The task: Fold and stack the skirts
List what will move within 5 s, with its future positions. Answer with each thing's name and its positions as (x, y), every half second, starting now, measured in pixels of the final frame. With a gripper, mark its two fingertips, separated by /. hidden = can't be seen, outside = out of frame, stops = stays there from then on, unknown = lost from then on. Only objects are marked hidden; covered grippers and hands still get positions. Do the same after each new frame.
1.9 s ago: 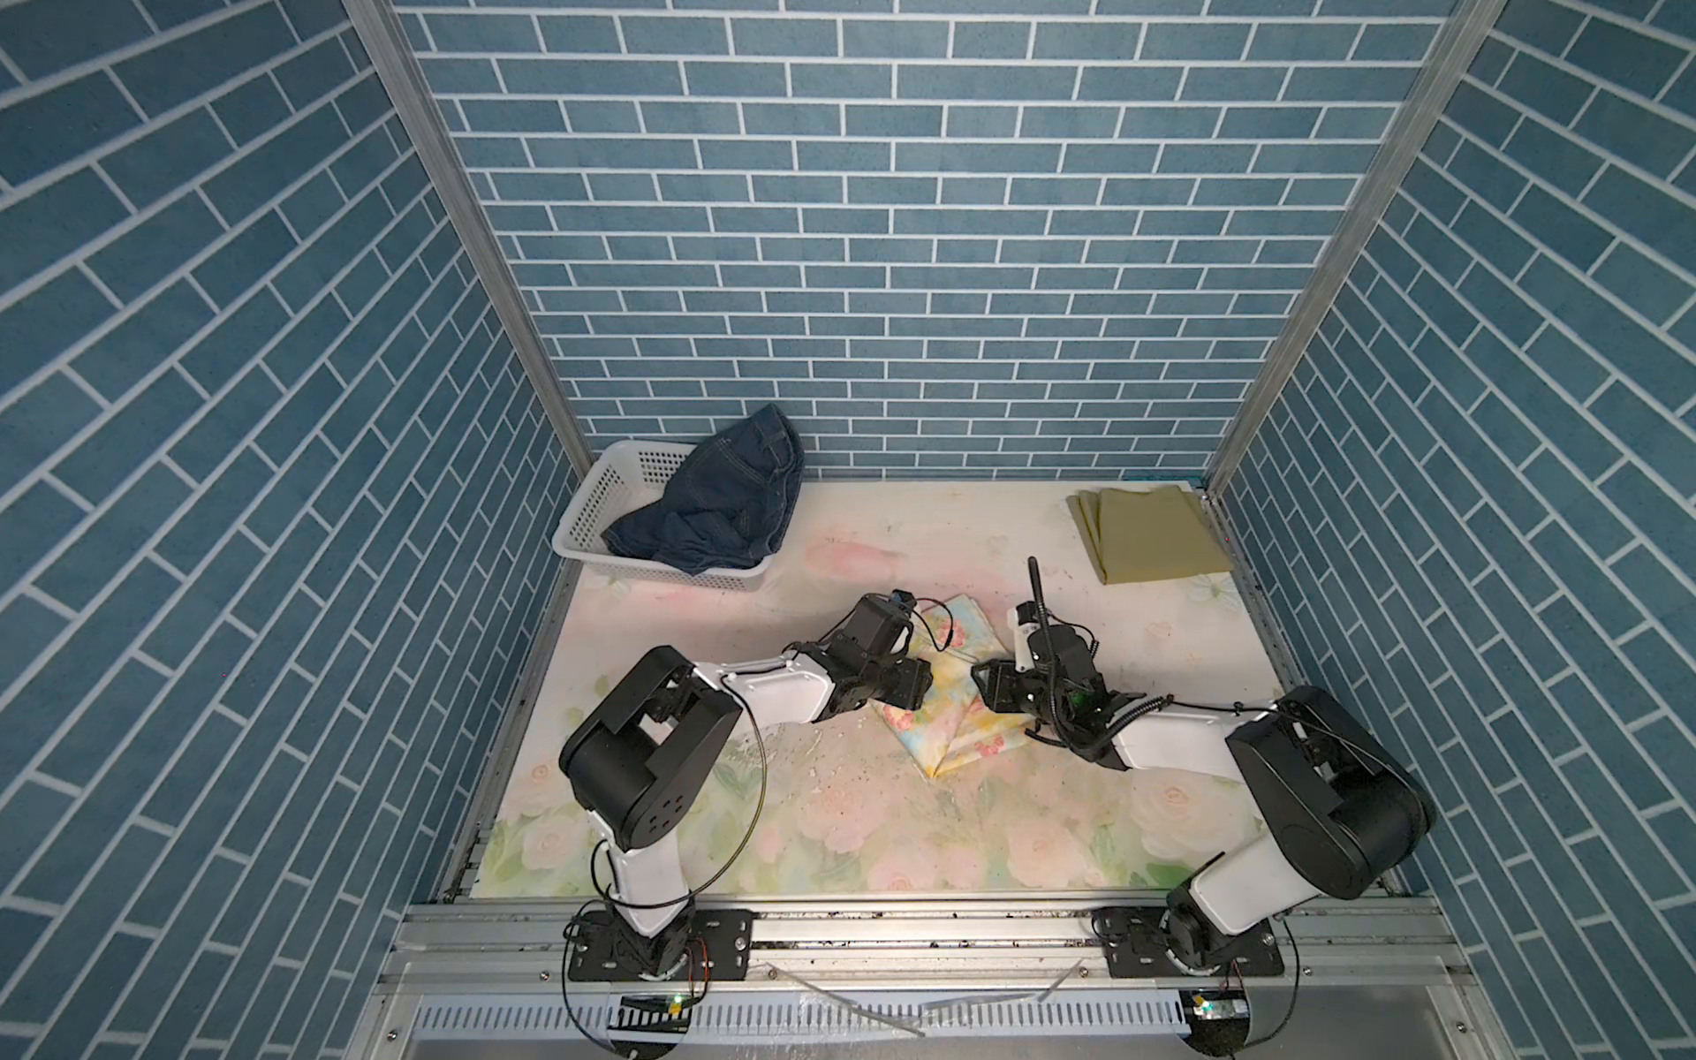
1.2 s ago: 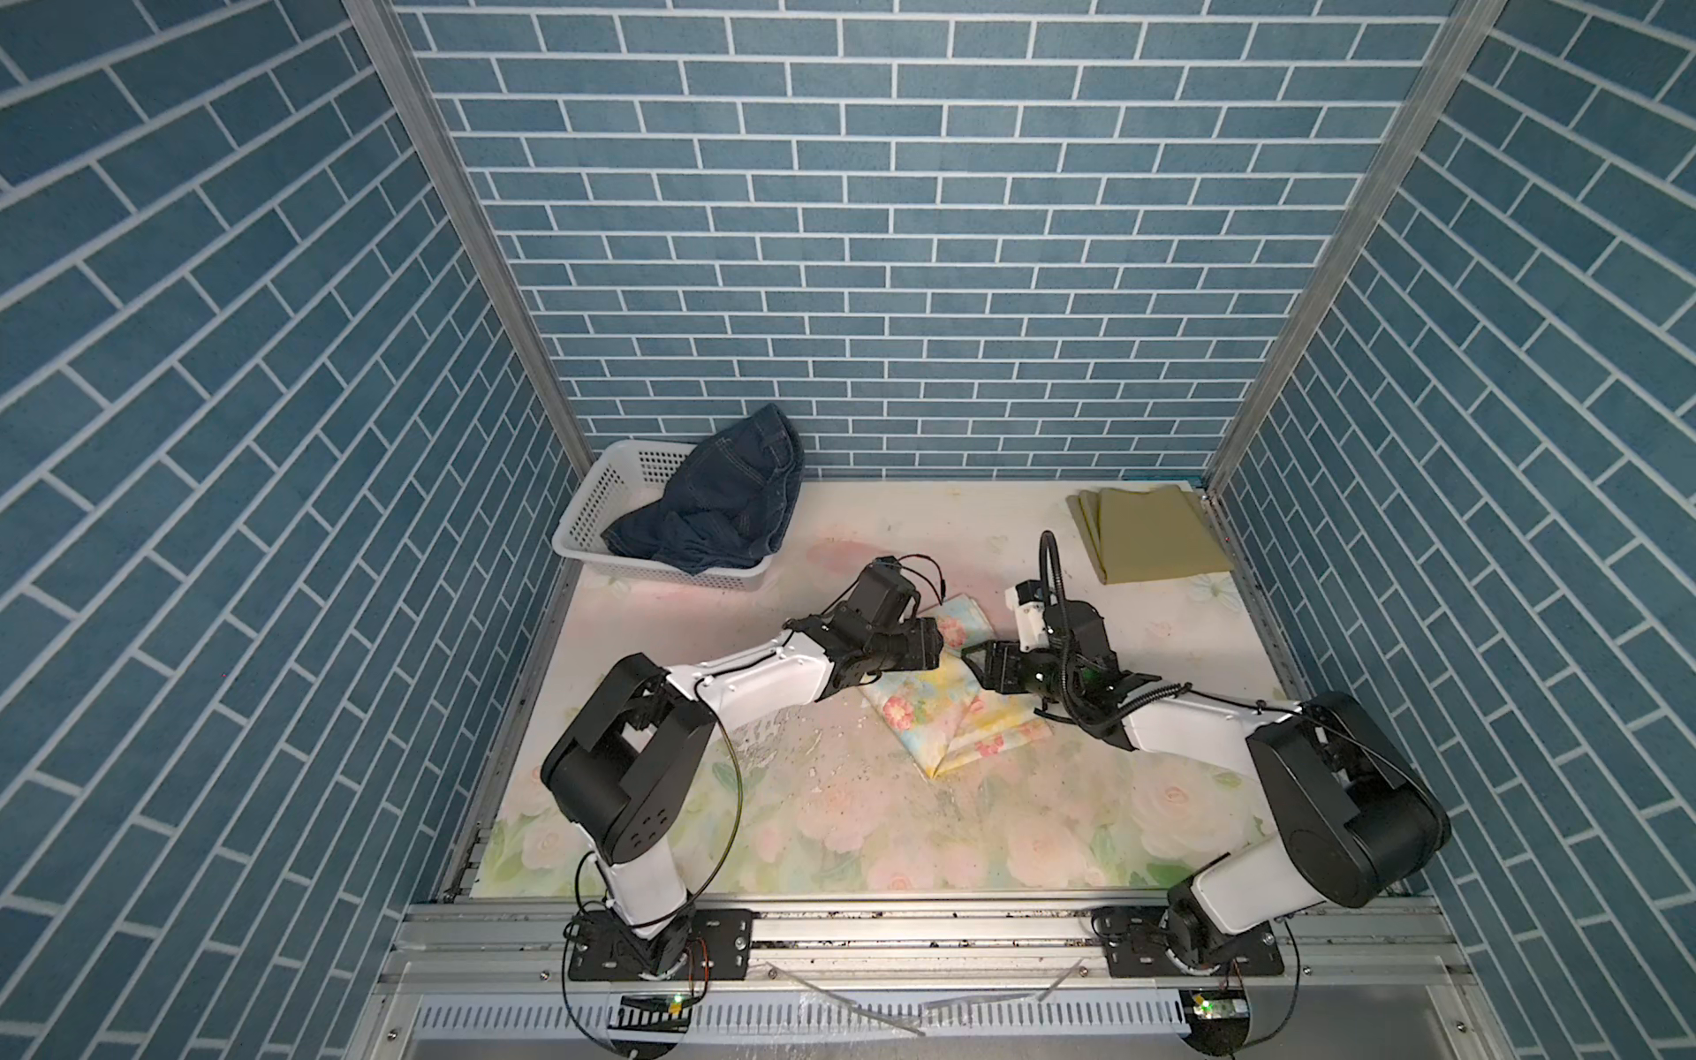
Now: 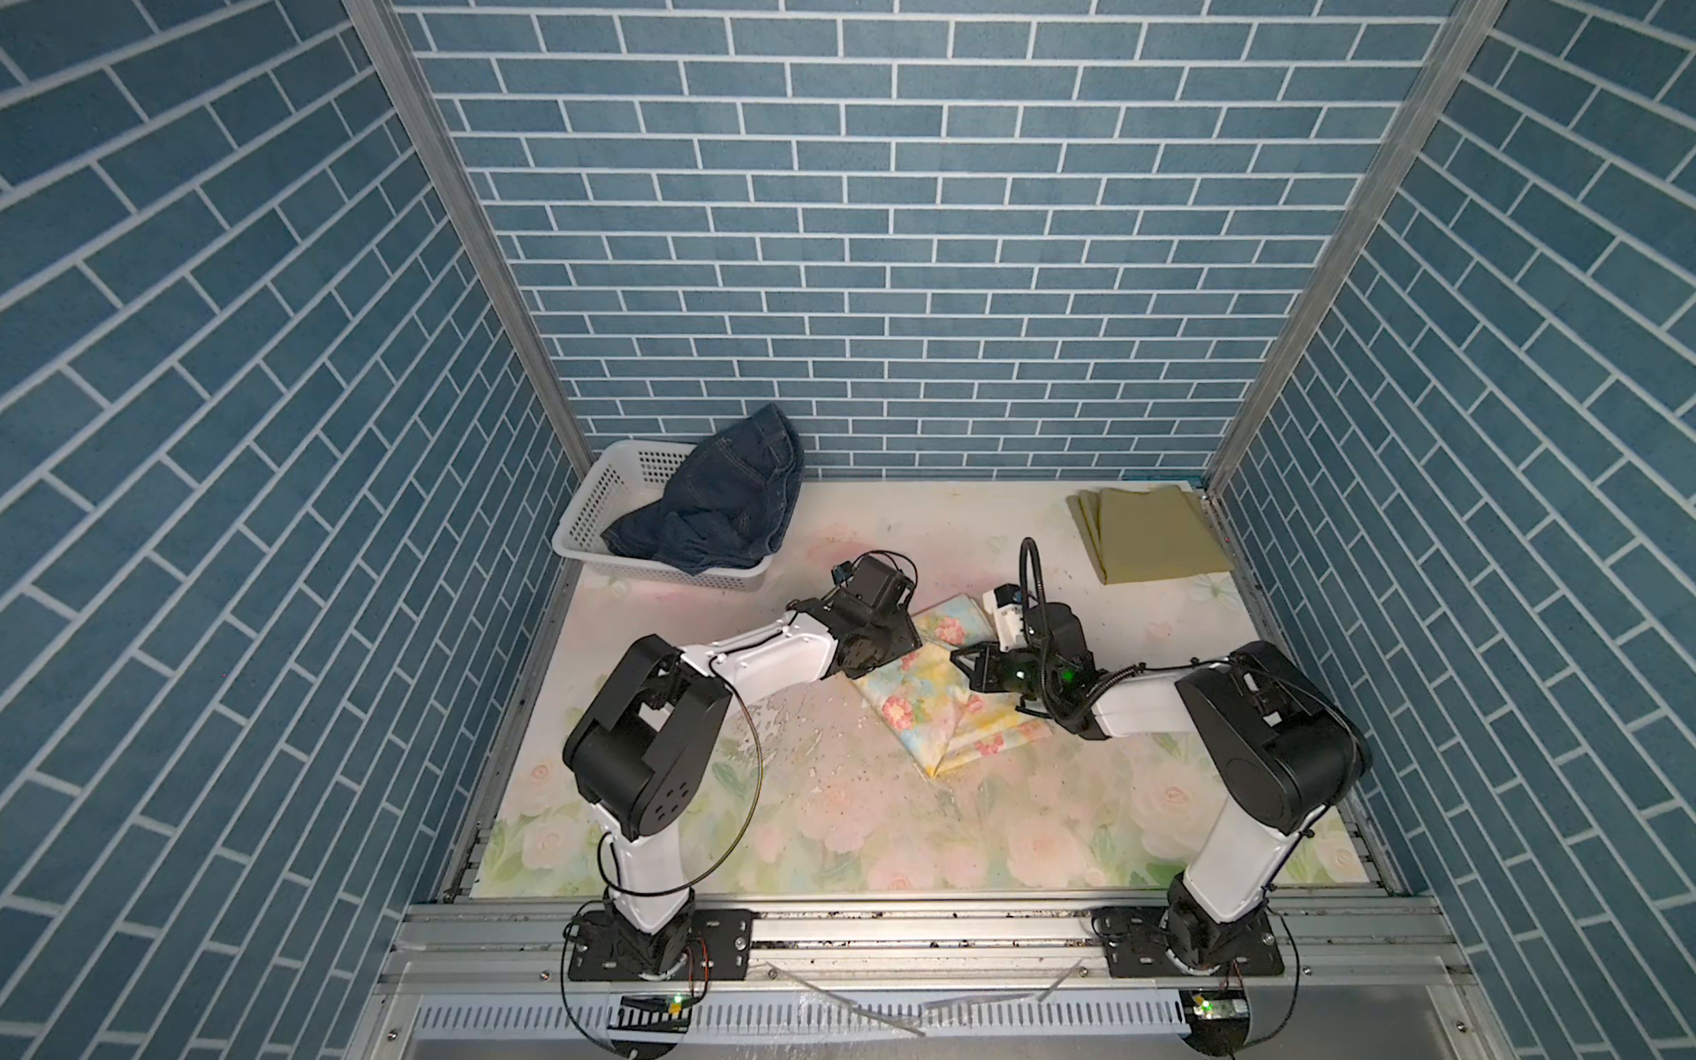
floral pastel skirt: (946, 689) (942, 689) (937, 689) (934, 689) (934, 689) (937, 688) (941, 686) (933, 686) (922, 684) (909, 681) (893, 679)
robot's left gripper: (875, 652)/(912, 634) (876, 649)/(909, 624) (873, 651)/(906, 620) (873, 664)/(906, 631) (866, 679)/(893, 651) (881, 662)/(883, 660) (876, 646)/(877, 645) (854, 677)/(856, 676) (824, 667)/(827, 666) (811, 663)/(814, 662) (810, 629)/(813, 629)
robot's right gripper: (951, 657)/(952, 657) (925, 652)/(926, 651) (919, 673)/(920, 672) (890, 697)/(892, 695) (882, 707)/(884, 705) (881, 709)/(883, 708) (915, 680)/(945, 660) (995, 652)/(1026, 654) (991, 668)/(1000, 669) (990, 666)/(1016, 670) (960, 668)/(961, 669)

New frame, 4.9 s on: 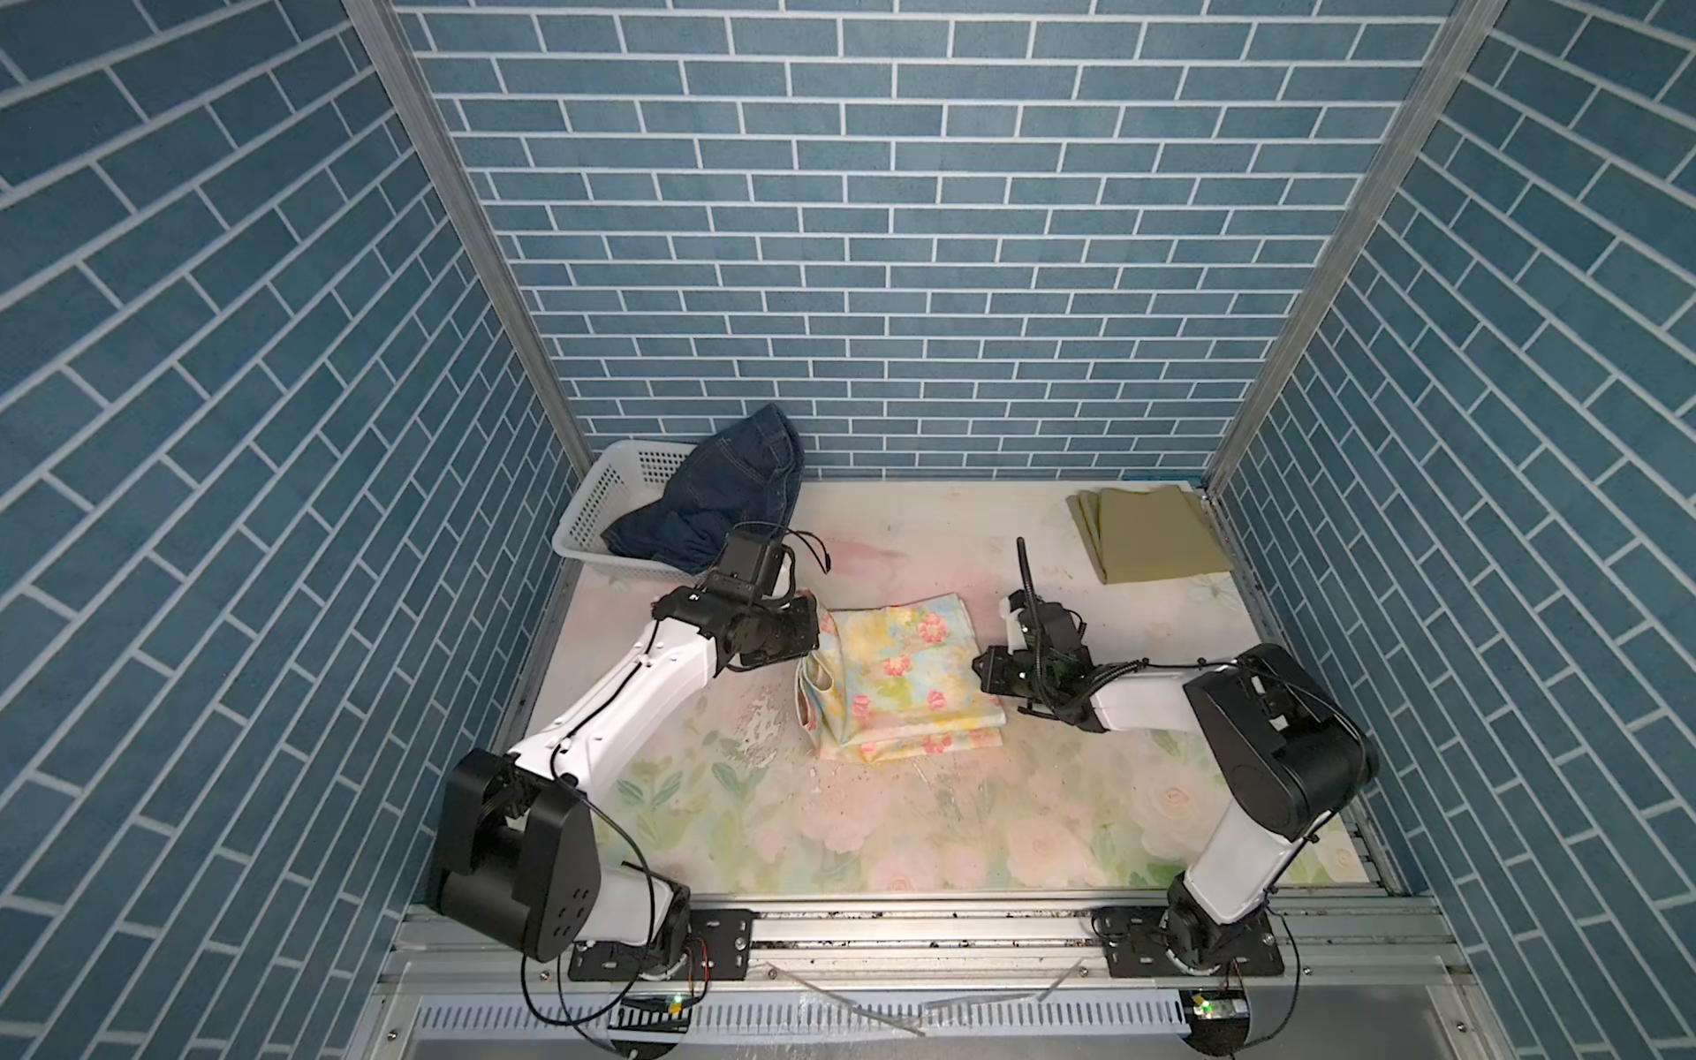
robot's left gripper: (813, 638)/(815, 637) (831, 635)/(834, 634) (914, 651)/(916, 652) (925, 662)/(927, 662) (921, 657)/(958, 654) (920, 601)/(964, 592) (901, 611)/(941, 600) (903, 618)/(939, 611) (893, 557)/(935, 555) (863, 622)/(905, 618) (857, 624)/(897, 617)
robot's right gripper: (972, 665)/(978, 666) (930, 671)/(931, 672) (930, 673)/(931, 673) (937, 676)/(940, 677) (961, 690)/(984, 696) (963, 695)/(981, 695) (910, 699)/(922, 695) (912, 721)/(923, 718) (922, 695)/(935, 691) (913, 697)/(927, 694) (922, 705)/(938, 702)

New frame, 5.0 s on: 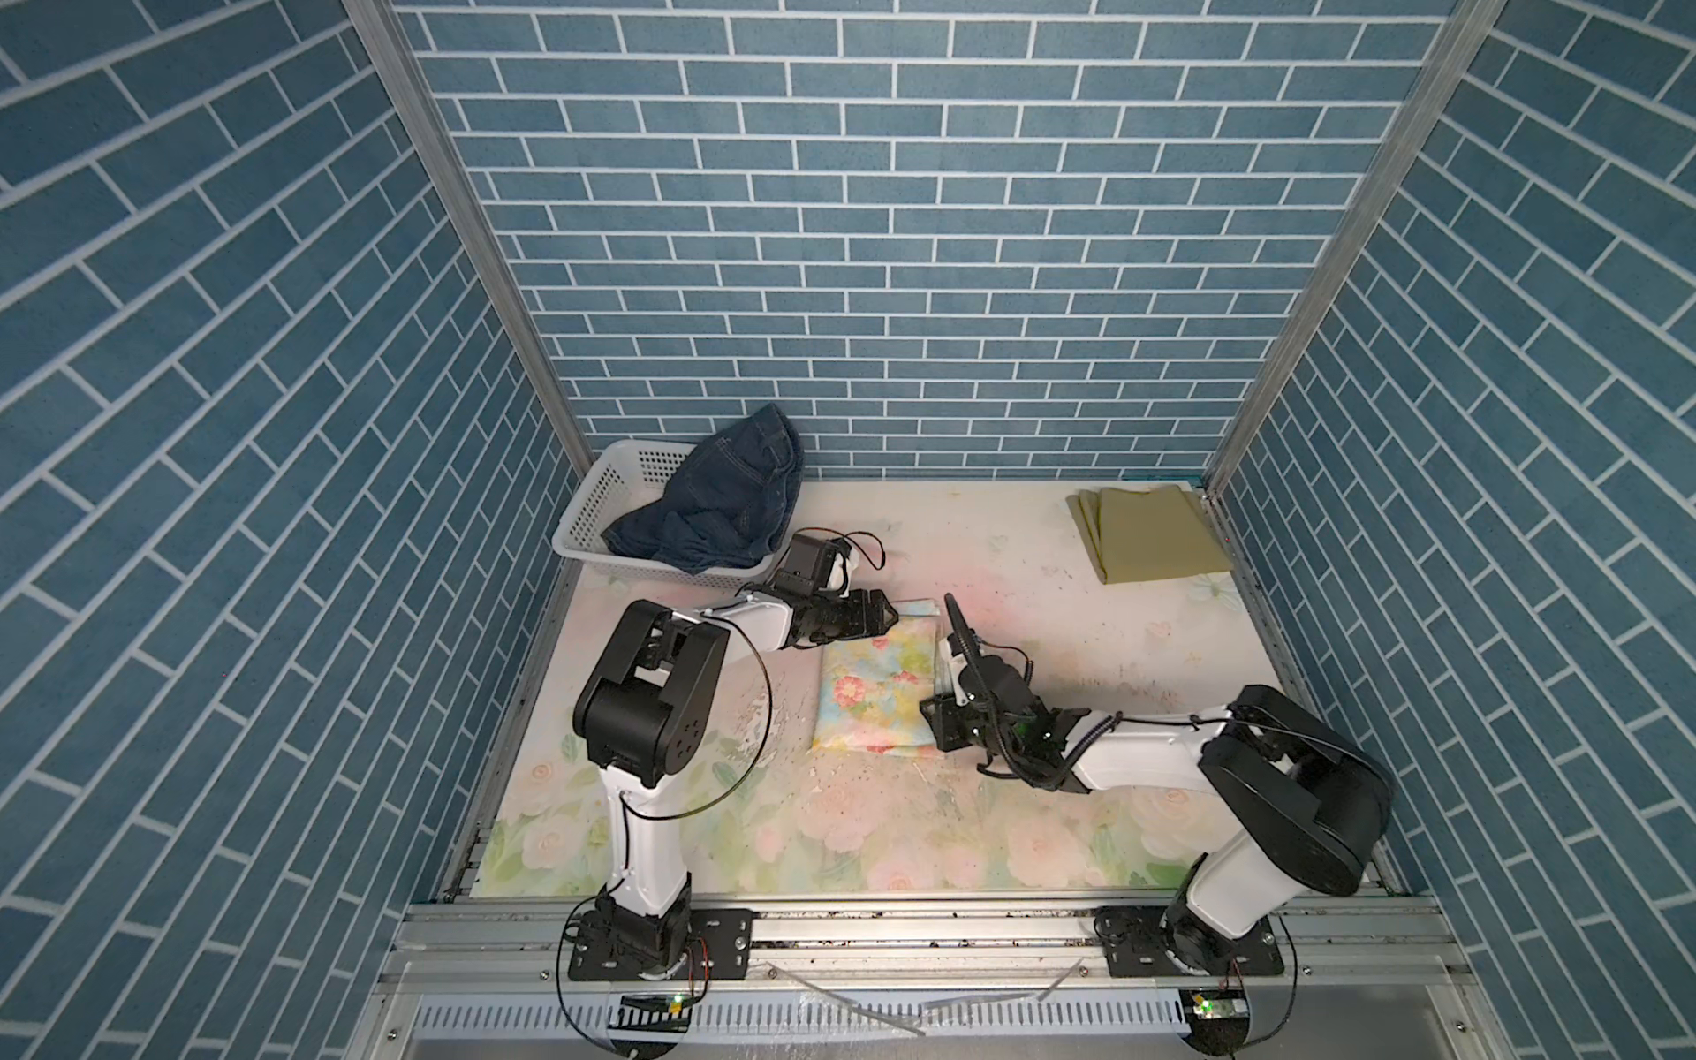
floral pastel skirt: (882, 678) (885, 678) (885, 678) (885, 678) (885, 678) (880, 678) (930, 657) (999, 591) (1067, 525) (1140, 498) (1153, 527)
robot's left gripper: (857, 624)/(897, 617) (871, 614)/(911, 614) (879, 641)/(906, 649) (879, 647)/(901, 653) (881, 646)/(902, 652) (887, 642)/(907, 647) (880, 600)/(904, 606) (882, 639)/(901, 642) stops
robot's right gripper: (922, 705)/(938, 702) (941, 619)/(982, 622) (928, 636)/(965, 637) (915, 619)/(949, 619) (906, 626)/(935, 624) (909, 634)/(912, 634) (956, 600)/(960, 600) (1062, 524)/(1066, 525) (1115, 471)/(1119, 473) (1184, 453)/(1187, 456) (1203, 492)/(1205, 495)

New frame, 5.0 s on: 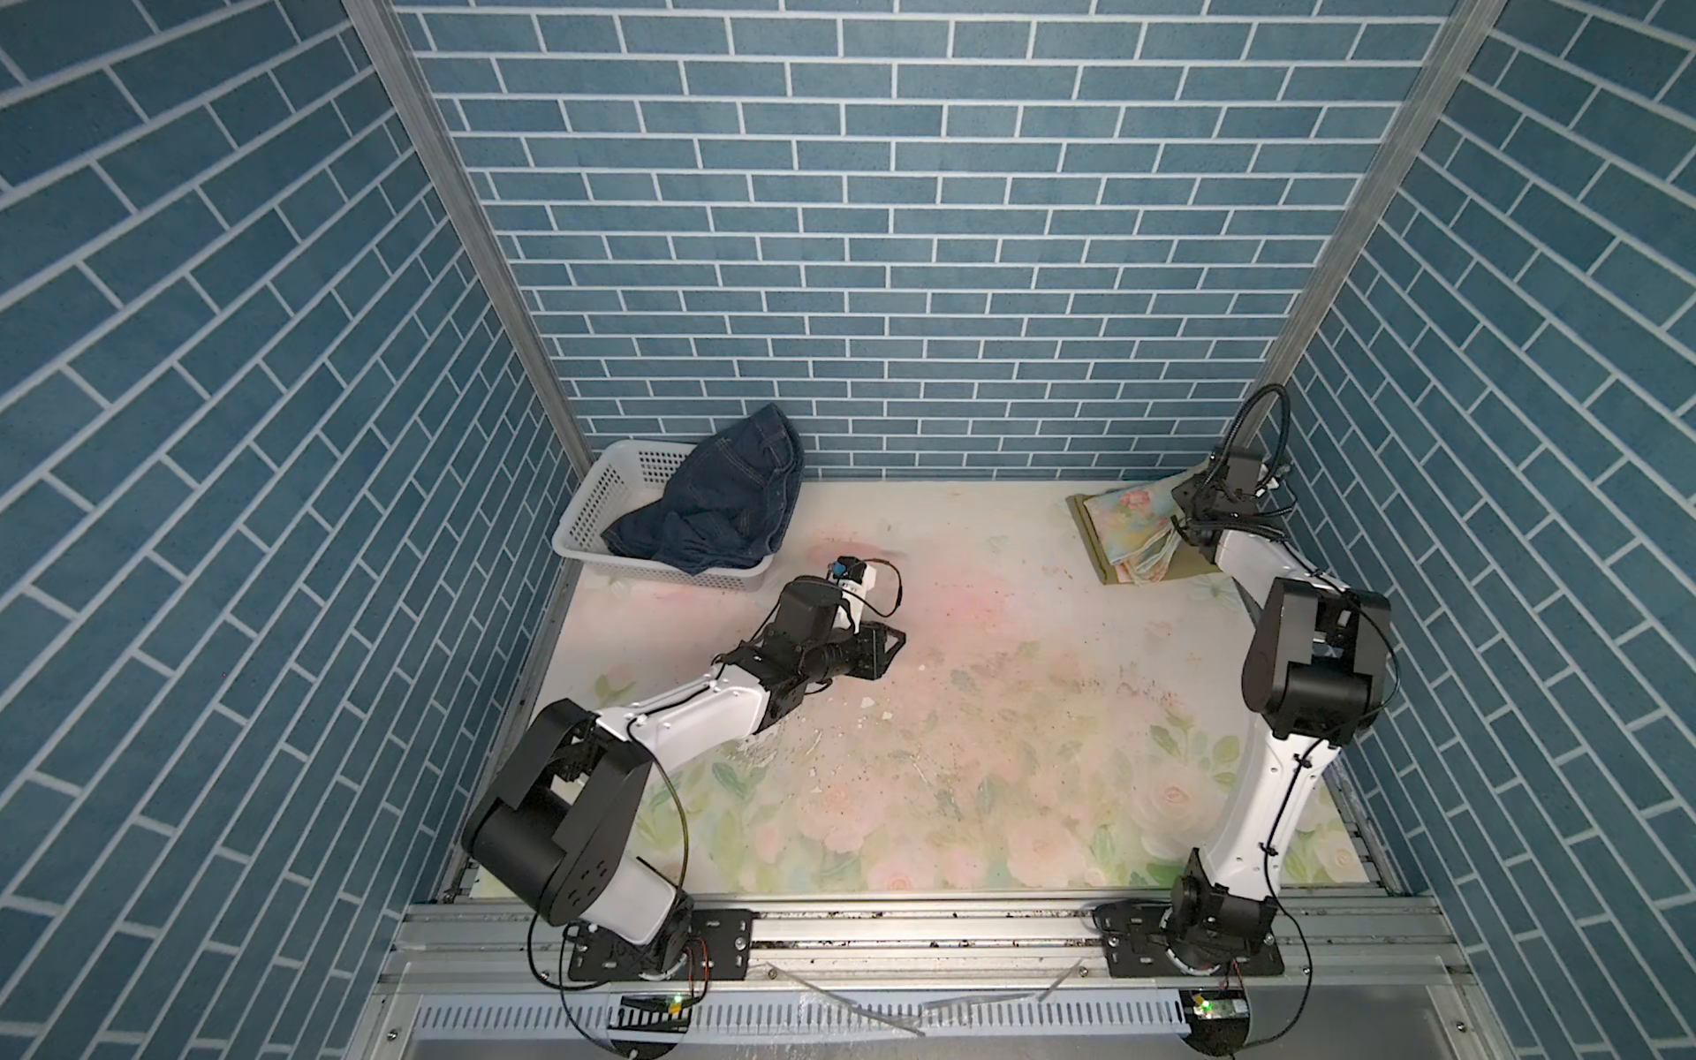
blue denim skirt: (721, 501) (721, 501) (721, 501) (721, 501) (721, 501) (714, 501) (719, 469) (824, 468) (966, 572) (936, 686) (930, 689)
robot's left gripper: (889, 637)/(906, 639) (853, 600)/(911, 606) (749, 520)/(819, 522) (744, 538)/(786, 550) (754, 535)/(770, 538) (748, 517)/(749, 517) (716, 371)/(718, 371) (829, 333)/(831, 333) (932, 400)/(934, 401) (932, 492)/(934, 492) (821, 524)/(882, 533)
robot's right gripper: (1203, 492)/(1205, 495) (1204, 499)/(1247, 542) (1092, 470)/(1150, 485) (1046, 521)/(1099, 526) (1040, 522)/(1091, 524) (1041, 522)/(1092, 524) (1038, 513)/(1089, 516) (1089, 523)/(1137, 539) (1118, 529)/(1169, 547) (1096, 550)/(1156, 564) (1038, 576)/(1093, 584)

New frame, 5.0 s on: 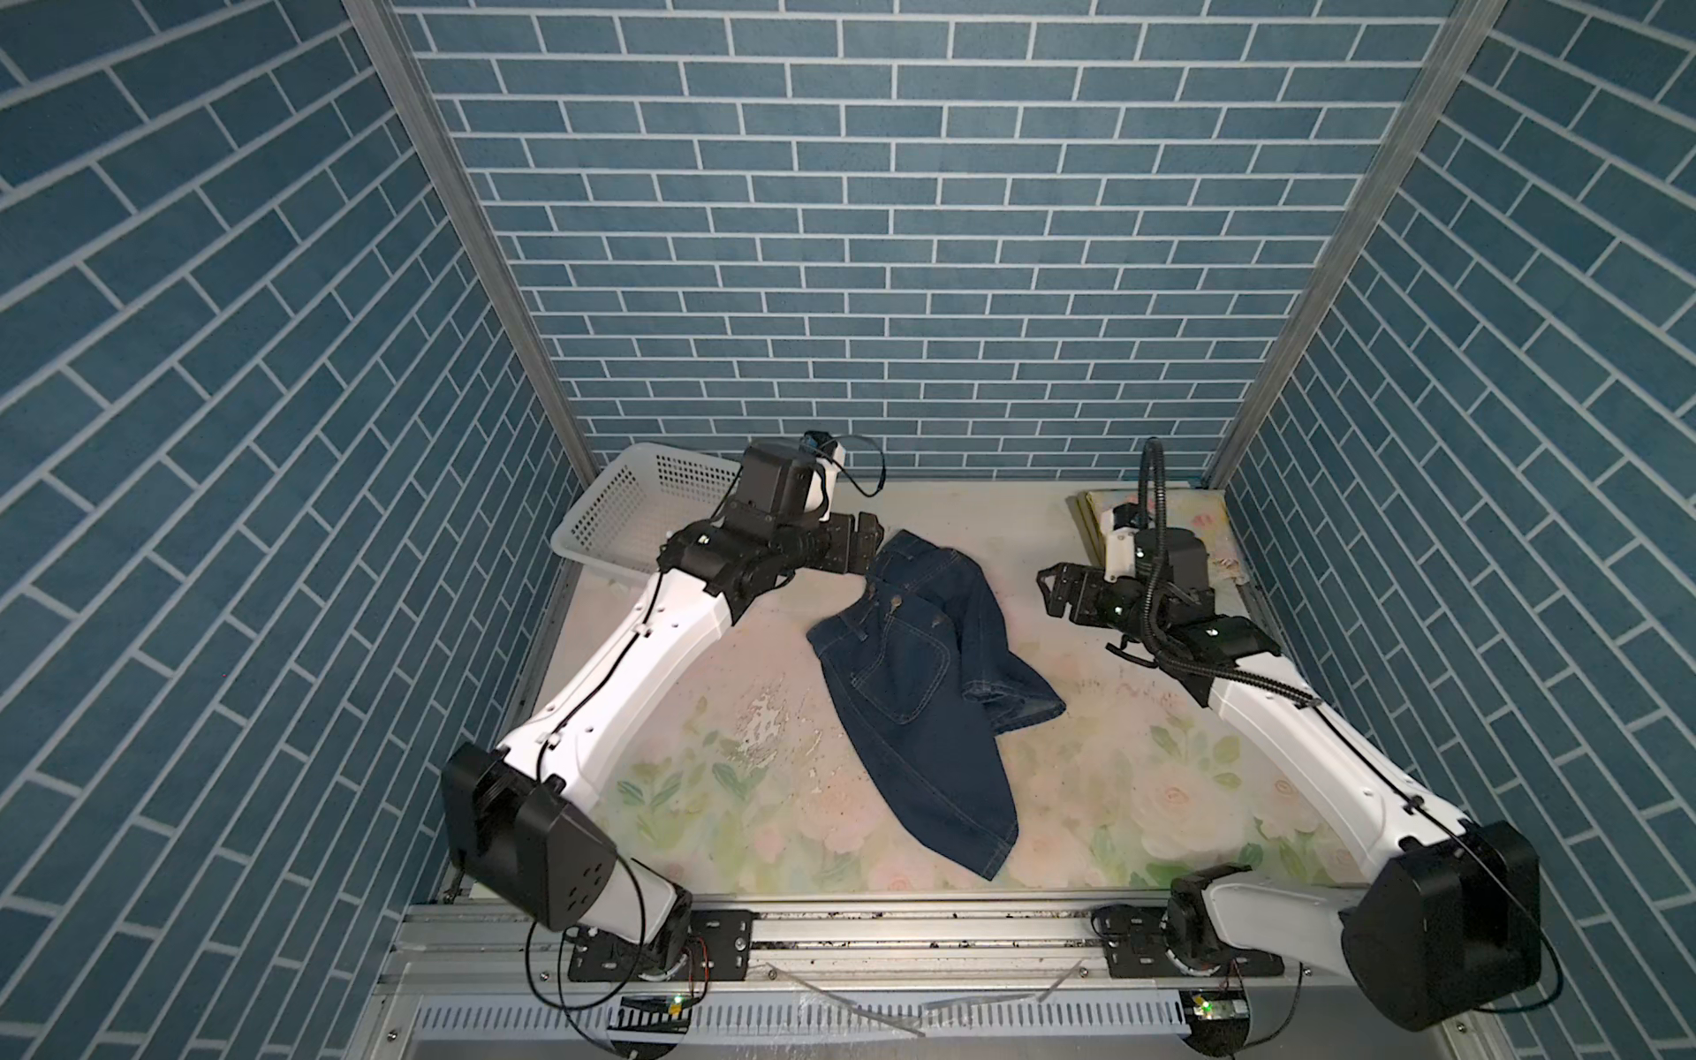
blue denim skirt: (930, 689) (933, 689) (948, 682) (961, 676) (964, 676) (965, 673) (982, 658) (1000, 615) (967, 546) (956, 664) (950, 691)
robot's left gripper: (821, 524)/(882, 533) (801, 678)/(859, 683) (821, 667)/(877, 674) (903, 708)/(953, 743) (948, 777)/(989, 831) (983, 824)/(1013, 880) (945, 778)/(947, 781) (836, 579)/(839, 581) (817, 420)/(821, 420) (747, 659)/(807, 669) (773, 641)/(843, 651)
robot's right gripper: (1038, 576)/(1093, 584) (961, 647)/(1013, 640) (1005, 637)/(1008, 637) (1081, 647)/(1083, 648) (1095, 648)/(1097, 650) (1099, 648)/(1101, 650) (1115, 642)/(1117, 643) (1144, 549)/(1146, 551) (1132, 407)/(1134, 409) (1100, 661)/(1153, 691) (1074, 668)/(1129, 700)

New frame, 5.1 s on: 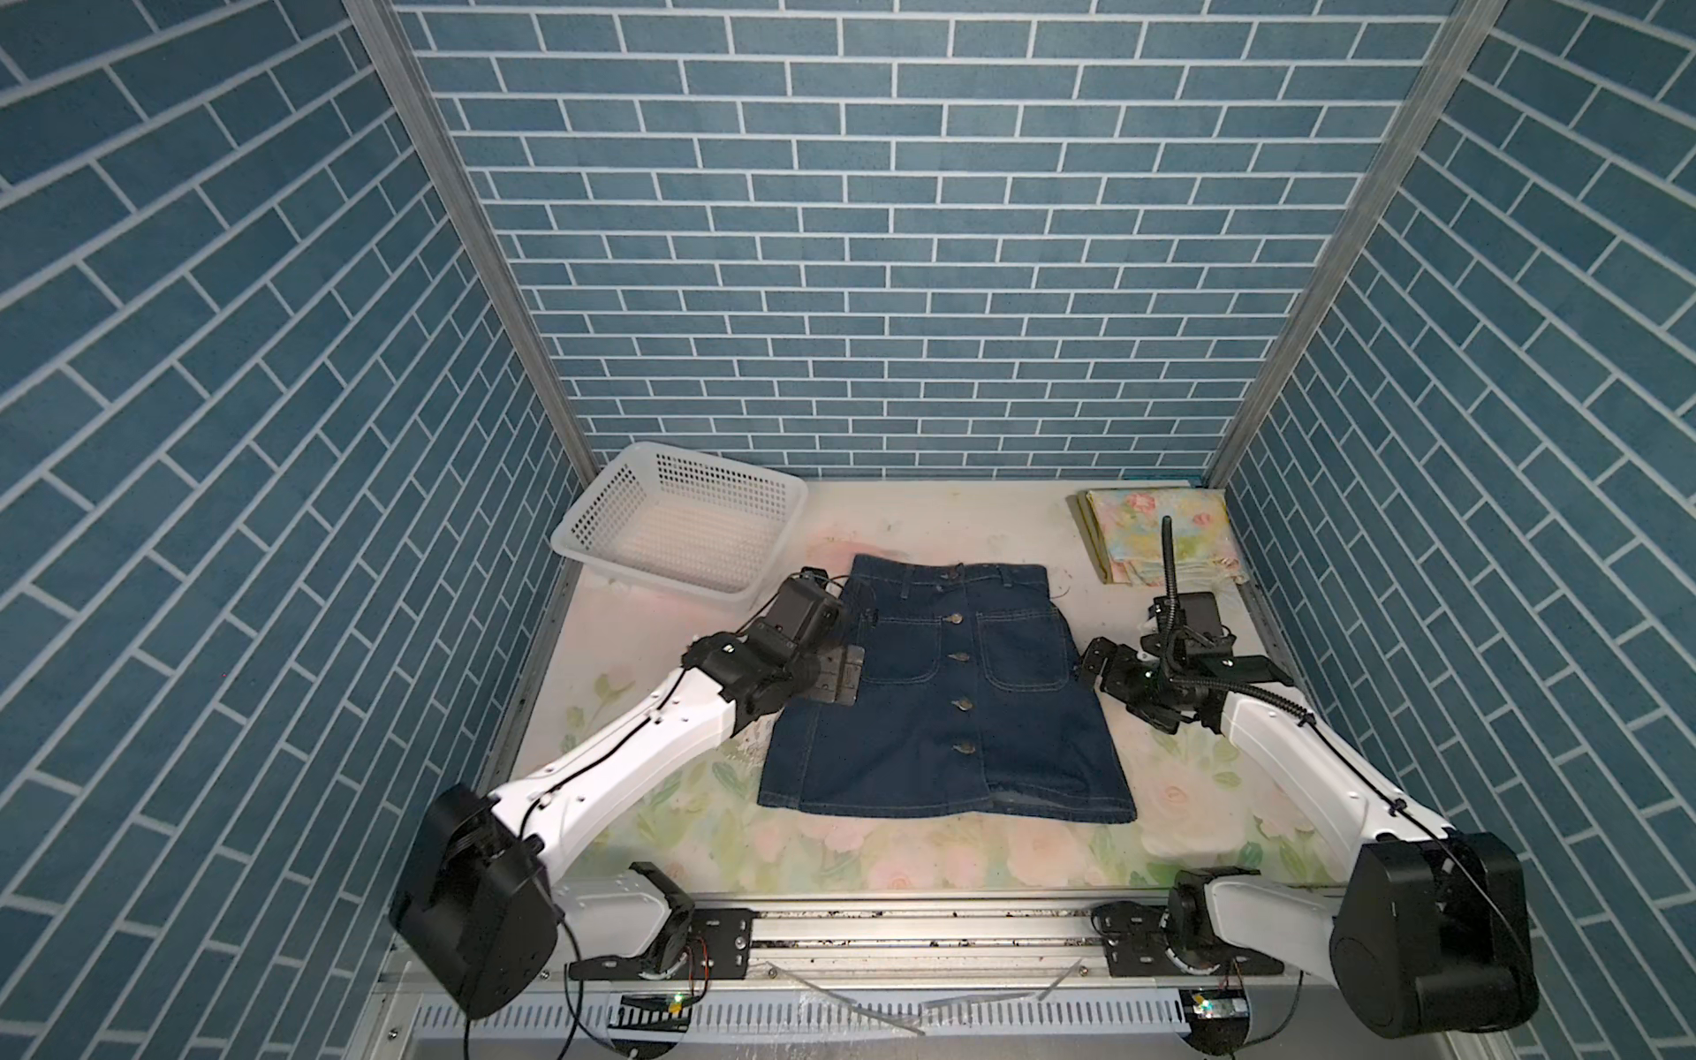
blue denim skirt: (949, 697) (949, 697) (970, 694) (985, 697) (988, 697) (988, 697) (988, 697) (988, 697) (988, 697) (970, 694) (947, 691)
robot's left gripper: (786, 655)/(854, 668) (805, 679)/(868, 695) (809, 672)/(873, 687) (809, 673)/(873, 688) (801, 682)/(865, 695) (781, 711)/(845, 721) (786, 732)/(850, 739) (795, 729)/(858, 735) (811, 711)/(870, 718) (829, 703)/(831, 703) (795, 688)/(798, 687)
robot's right gripper: (1073, 671)/(1128, 702) (1069, 699)/(1109, 720) (1104, 679)/(1105, 680) (1099, 684)/(1154, 716) (1089, 722)/(1145, 757) (1097, 731)/(1159, 764) (1110, 737)/(1154, 762) (1140, 711)/(1141, 711) (1121, 702)/(1165, 721) (1119, 684)/(1166, 705) (1084, 709)/(1135, 731)

